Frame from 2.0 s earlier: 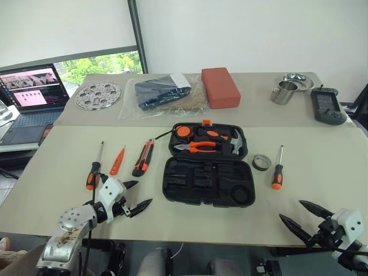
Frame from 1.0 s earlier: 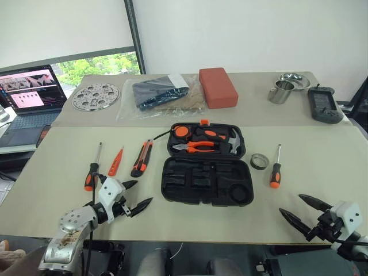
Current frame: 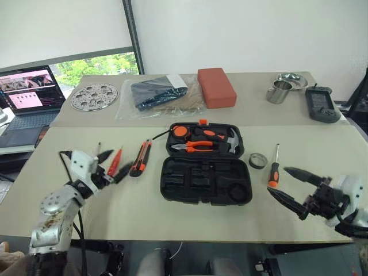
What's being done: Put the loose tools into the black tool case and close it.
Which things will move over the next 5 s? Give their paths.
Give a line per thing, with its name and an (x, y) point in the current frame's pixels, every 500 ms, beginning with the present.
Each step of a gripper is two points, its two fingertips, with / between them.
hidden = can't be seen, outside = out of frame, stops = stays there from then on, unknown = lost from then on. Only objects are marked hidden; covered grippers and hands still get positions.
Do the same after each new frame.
black and orange screwdriver: (94, 169) (97, 166) (93, 163) (124, 129) (186, 150) (193, 161) stops
left gripper: (114, 150)/(133, 162) (86, 179)/(97, 175) (85, 171)/(93, 175) (112, 139)/(120, 143) (171, 147)/(170, 156) (178, 154)/(176, 163) (183, 153)/(182, 170) (201, 132)/(201, 147) (206, 156)/(204, 158) (204, 158)/(203, 160) (201, 153)/(200, 161)
right gripper: (283, 168)/(267, 187) (242, 148)/(232, 176) (245, 154)/(234, 183) (264, 151)/(249, 175) (277, 160)/(261, 182) (282, 169)/(265, 190) (282, 168)/(265, 189) (282, 167)/(263, 187) (282, 166)/(263, 187) (281, 166)/(263, 186) (280, 167)/(262, 182)

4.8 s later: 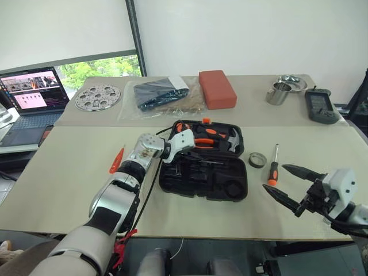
black and orange screwdriver: (277, 168) (275, 168) (274, 165) (241, 162) (219, 164) (213, 167) (211, 169) stops
left gripper: (204, 158)/(203, 160) (197, 145)/(195, 161) (191, 135)/(188, 163) (174, 145)/(172, 172) (162, 150)/(162, 177) (157, 150)/(158, 178) (156, 150)/(157, 178) (158, 147)/(159, 175) (159, 146)/(160, 174) (157, 146)/(160, 172) (131, 154)/(141, 164)
right gripper: (282, 166)/(262, 185) (279, 169)/(261, 179) (277, 172)/(265, 175) (243, 163)/(236, 173) (220, 163)/(217, 172) (220, 163)/(216, 171) (222, 165)/(219, 174) (220, 160)/(218, 167) (212, 162)/(211, 166) (208, 166)/(207, 169) (210, 153)/(205, 166)

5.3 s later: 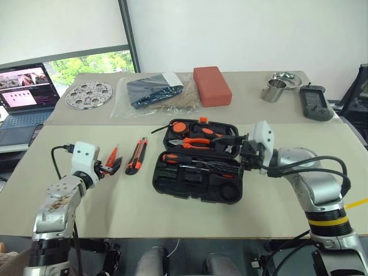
orange voltage tester pen: (112, 160) (129, 153) (152, 145) (175, 137) (180, 159) (181, 170) (181, 170) (180, 168) stops
left gripper: (107, 161)/(122, 157) (124, 155)/(133, 155) (147, 145)/(153, 150) (170, 136)/(172, 144) (178, 154)/(177, 163) (182, 165)/(179, 174) (183, 164)/(179, 173) (187, 156)/(184, 163) (187, 162)/(184, 166) (184, 165)/(182, 168) (171, 149)/(174, 157)
right gripper: (213, 140)/(203, 163) (218, 141)/(208, 165) (227, 145)/(215, 168) (235, 149)/(223, 171) (239, 154)/(228, 177) (241, 156)/(230, 180) (241, 156)/(230, 180) (241, 156)/(231, 180) (241, 158)/(231, 181) (241, 159)/(231, 182) (239, 157)/(227, 179)

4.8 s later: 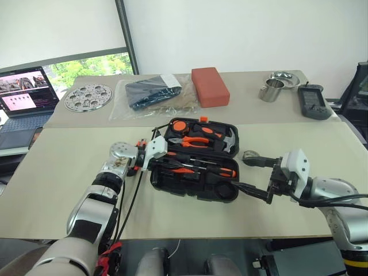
orange and black utility knife: (137, 156) (137, 156) (138, 156) (139, 156) (146, 143) (174, 166) (184, 180) (187, 179) (184, 180) (186, 183) (185, 184)
left gripper: (184, 165)/(182, 168) (151, 126)/(163, 141) (139, 141)/(154, 149) (134, 161)/(149, 159) (141, 145)/(153, 148) (169, 164)/(172, 174) (179, 173)/(175, 187) (182, 173)/(176, 185) (180, 172)/(174, 185) (188, 171)/(177, 188) (191, 175)/(187, 180)
right gripper: (241, 160)/(231, 182) (235, 153)/(221, 175) (233, 152)/(221, 174) (232, 152)/(221, 174) (234, 149)/(222, 171) (239, 158)/(229, 181) (241, 160)/(231, 183) stops

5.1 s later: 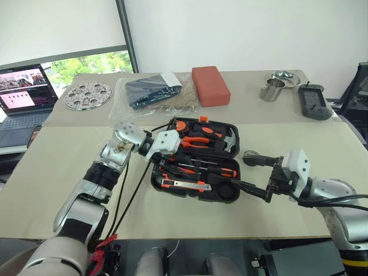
black tape roll: (252, 158) (252, 158) (252, 158) (252, 158) (252, 158) (252, 158) (252, 158) (252, 158) (253, 158) (253, 162) (244, 175)
left gripper: (191, 175)/(189, 178) (187, 183)/(185, 186) (189, 183)/(187, 186) (193, 175)/(191, 178) (188, 178)/(186, 181) (189, 179)/(186, 182) (194, 150)/(191, 160) (187, 139)/(187, 166) (190, 148)/(192, 174) (190, 152)/(190, 180) (189, 157)/(187, 184)
right gripper: (242, 158)/(231, 181) (239, 162)/(229, 185) (237, 164)/(229, 190) (237, 164)/(229, 190) (237, 164)/(229, 190) (237, 164)/(229, 190) (256, 154)/(243, 174) (258, 155)/(250, 173) (252, 157)/(248, 168) (250, 161)/(247, 171) (243, 172)/(242, 187)

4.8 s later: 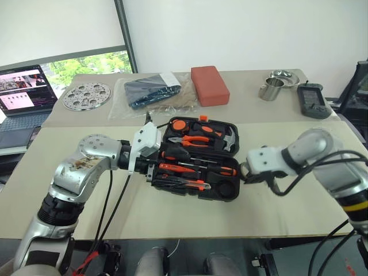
black and orange screwdriver: (188, 159) (188, 159) (188, 159) (188, 159) (187, 158) (186, 158) (185, 158) (185, 158) (185, 158) (182, 159) (180, 159)
black and orange screwdriver: (209, 168) (209, 168) (209, 168) (209, 168) (208, 168) (206, 168) (205, 168) (205, 168) (205, 168) (202, 170) (200, 170)
orange voltage tester pen: (178, 168) (178, 168) (178, 168) (178, 168) (177, 169) (175, 169) (174, 169) (174, 169) (174, 169) (171, 169) (169, 168)
orange and black utility knife: (184, 183) (184, 183) (184, 183) (184, 183) (183, 183) (181, 183) (180, 183) (180, 183) (180, 183) (175, 183) (173, 182)
black tape roll: (248, 171) (238, 179) (228, 188) (226, 189) (225, 189) (223, 189) (222, 189) (222, 189) (222, 189) (217, 191) (214, 191)
black tool case: (197, 159) (197, 159) (197, 159) (197, 159) (197, 159) (194, 158) (193, 158) (193, 158) (193, 157) (191, 155) (191, 154)
left gripper: (190, 156)/(187, 183) (187, 157)/(185, 186) (185, 158)/(183, 189) (168, 134)/(175, 152) (163, 122)/(169, 128) (167, 126)/(169, 128) (167, 126)/(169, 128) (164, 129)/(166, 131) (162, 130)/(164, 133) (158, 127)/(159, 130) (154, 125)/(153, 129)
right gripper: (246, 170)/(244, 183) (238, 175)/(240, 194) (230, 179)/(236, 205) (238, 148)/(231, 165) (237, 134)/(230, 140) (234, 137)/(233, 140) (235, 137)/(234, 140) (234, 137)/(234, 140) (234, 136)/(234, 139) (236, 138)/(236, 141) (239, 144)/(237, 147)

